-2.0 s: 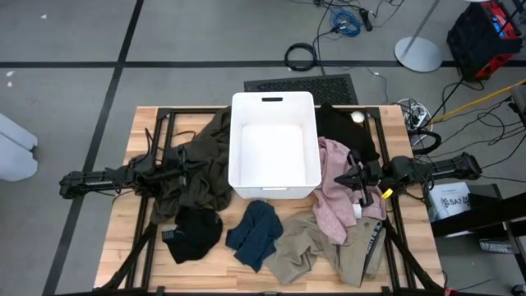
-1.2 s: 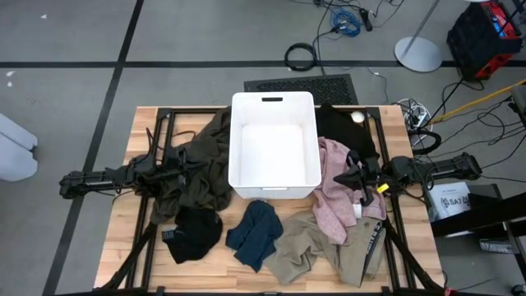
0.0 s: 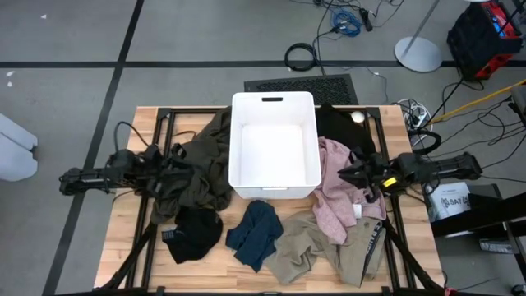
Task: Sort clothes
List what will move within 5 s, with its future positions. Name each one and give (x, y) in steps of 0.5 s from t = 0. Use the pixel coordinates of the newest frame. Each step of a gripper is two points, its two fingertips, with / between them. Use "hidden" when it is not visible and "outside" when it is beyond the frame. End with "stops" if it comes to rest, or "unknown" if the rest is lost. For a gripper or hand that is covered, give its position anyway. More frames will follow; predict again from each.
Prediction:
navy blue garment: (255, 234) (255, 234) (255, 234) (255, 234) (255, 234) (255, 234) (256, 234) (256, 240) (258, 247) stops
robot's left gripper: (196, 167)/(192, 175) (218, 188)/(215, 195) (228, 225)/(226, 233) (231, 232)/(232, 239) (229, 236)/(231, 242) (233, 237)/(234, 243) (238, 237)/(238, 239) (245, 241)/(245, 242) (240, 244)/(240, 245) (244, 240)/(244, 241) (248, 243)/(248, 243)
robot's right gripper: (338, 176)/(337, 172) (328, 198)/(325, 194) (327, 240)/(324, 236) (311, 249)/(309, 245) (311, 250)/(310, 245) (317, 257)/(315, 252) (312, 255)/(311, 250) (312, 255)/(311, 250) (315, 259)/(313, 254) (299, 252)/(298, 246) (257, 257)/(257, 242)

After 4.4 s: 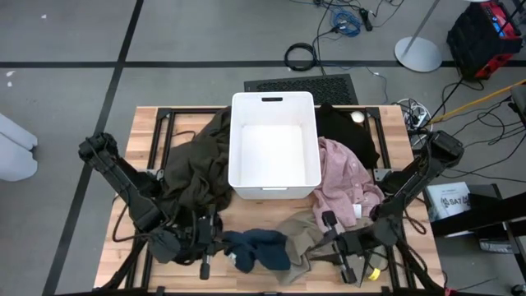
robot's left gripper: (243, 242)/(243, 242) (248, 242)/(248, 242) (247, 247)/(247, 248) (239, 245)/(237, 254) (234, 236)/(235, 245) (237, 257)/(237, 266) (234, 243)/(235, 252) (233, 253)/(233, 262) (243, 271)/(243, 280) (250, 266)/(247, 271) (259, 258)/(254, 260)
robot's right gripper: (306, 257)/(304, 251) (264, 255)/(264, 240) (251, 245)/(251, 233) (257, 235)/(257, 235) (268, 230)/(268, 230) stops

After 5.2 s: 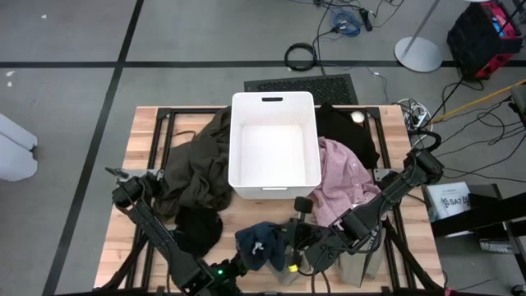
robot's left gripper: (254, 262)/(249, 266) (255, 252)/(249, 254) (248, 245)/(242, 249) (246, 238)/(240, 241) (246, 231)/(246, 231) (234, 230)/(234, 230) (230, 232)/(230, 232) (249, 247)/(249, 247) stops
robot's right gripper: (272, 226)/(272, 226) (271, 226)/(271, 226) (270, 228)/(270, 228) (270, 227)/(270, 227) (270, 229)/(270, 229) (280, 229)/(280, 229) (280, 233)/(280, 233) (259, 240)/(259, 240) (258, 257)/(257, 249) (256, 261)/(254, 247) (254, 248)/(254, 247)

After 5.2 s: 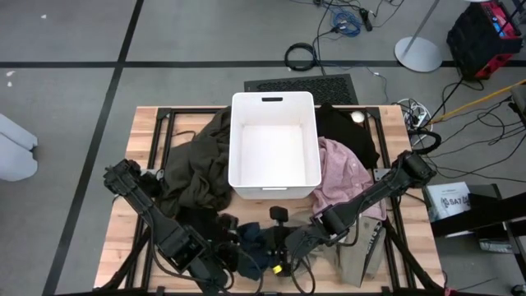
navy blue garment: (257, 251) (253, 237) (244, 246) (237, 258) (241, 258) stops
robot's left gripper: (245, 239)/(244, 247) (215, 204)/(217, 214) (206, 212)/(209, 222) (208, 222)/(210, 232) (217, 238)/(217, 248) (222, 244)/(222, 254) (244, 249)/(245, 260) (261, 256)/(262, 265) (262, 252)/(260, 263) (263, 255)/(252, 272) (258, 254)/(247, 269)
robot's right gripper: (256, 245)/(256, 245) (250, 235)/(250, 235) (234, 279)/(234, 279) (247, 248)/(247, 248) (253, 256)/(254, 249) (253, 247)/(255, 233) (287, 230)/(290, 220) (302, 234)/(306, 224) stops

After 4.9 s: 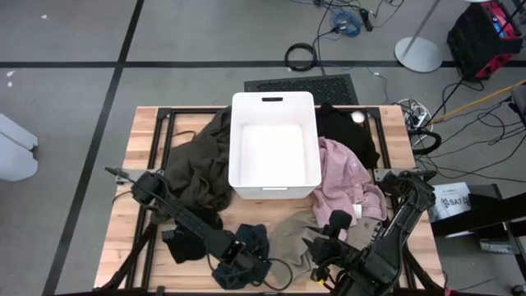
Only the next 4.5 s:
navy blue garment: (242, 257) (242, 256) (242, 255) (239, 250) (242, 232) (250, 207) (259, 170) (269, 139) (276, 147) (271, 155)
robot's left gripper: (259, 254)/(248, 268) (255, 255)/(247, 268) (251, 255)/(249, 259) (249, 250)/(248, 252) (249, 248)/(248, 250) (257, 226)/(256, 229) (256, 139)/(257, 142) (271, 117)/(271, 119) (281, 140)/(281, 143) (271, 141)/(272, 146)
robot's right gripper: (304, 236)/(308, 226) (304, 237)/(308, 226) (304, 237)/(308, 226) (304, 237)/(308, 226) (304, 237)/(308, 226) (305, 238)/(308, 227) (304, 232)/(307, 223) (312, 198)/(315, 191) (321, 186)/(324, 179) (321, 182)/(323, 175)

